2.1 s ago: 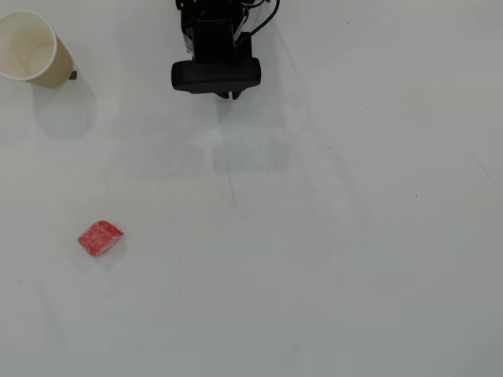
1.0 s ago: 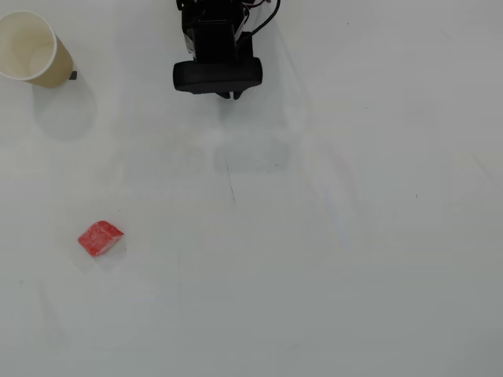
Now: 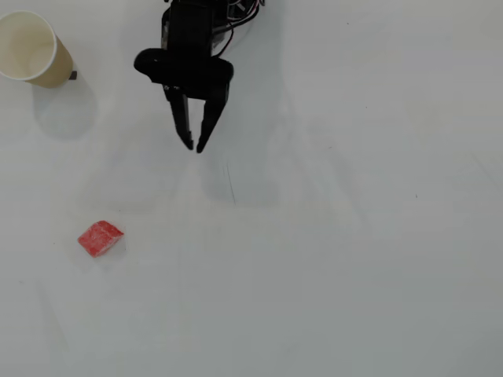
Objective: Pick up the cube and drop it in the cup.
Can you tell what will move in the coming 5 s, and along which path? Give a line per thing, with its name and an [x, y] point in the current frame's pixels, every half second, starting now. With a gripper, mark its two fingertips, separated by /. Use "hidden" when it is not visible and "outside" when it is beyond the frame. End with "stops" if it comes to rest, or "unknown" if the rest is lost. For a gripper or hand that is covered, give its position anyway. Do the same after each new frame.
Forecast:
gripper: [198, 152]/[198, 152] [181, 161]/[181, 161] [145, 149]/[145, 149] [144, 149]/[111, 135] [140, 138]/[103, 120] [114, 170]/[66, 146] [116, 192]/[61, 168] [121, 212]/[66, 191] [124, 234]/[71, 216] [126, 250]/[73, 234] [113, 252]/[62, 233]

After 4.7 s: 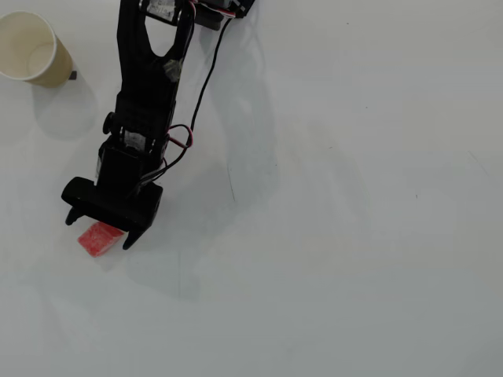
red cube: [101, 238] [99, 238] [95, 240] [89, 245] [73, 233] [42, 189] [17, 128] [10, 83] [17, 64] [18, 54] [19, 47]
gripper: [121, 254]/[69, 236] [110, 249]/[59, 230] [103, 253]/[84, 245] [93, 255]/[79, 249] [70, 252]/[55, 245] [50, 202]/[34, 192] [13, 128]/outside [4, 85]/outside [16, 67]/[8, 53] [11, 60]/[3, 47] [8, 49]/[1, 36]

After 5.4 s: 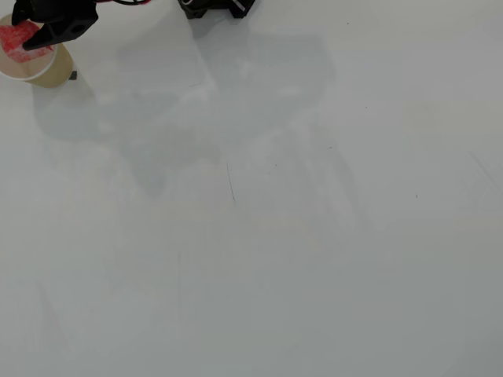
red cube: [24, 42] [27, 43] [24, 46] [36, 62] stops
gripper: [15, 47]/[9, 34] [19, 49]/[12, 37] [16, 55]/[8, 40] [9, 59]/outside [8, 59]/outside [23, 92]/[23, 92] [125, 151]/[125, 151] [215, 148]/[215, 148] [227, 128]/[227, 128] [232, 110]/[232, 110] [230, 98]/[230, 98]

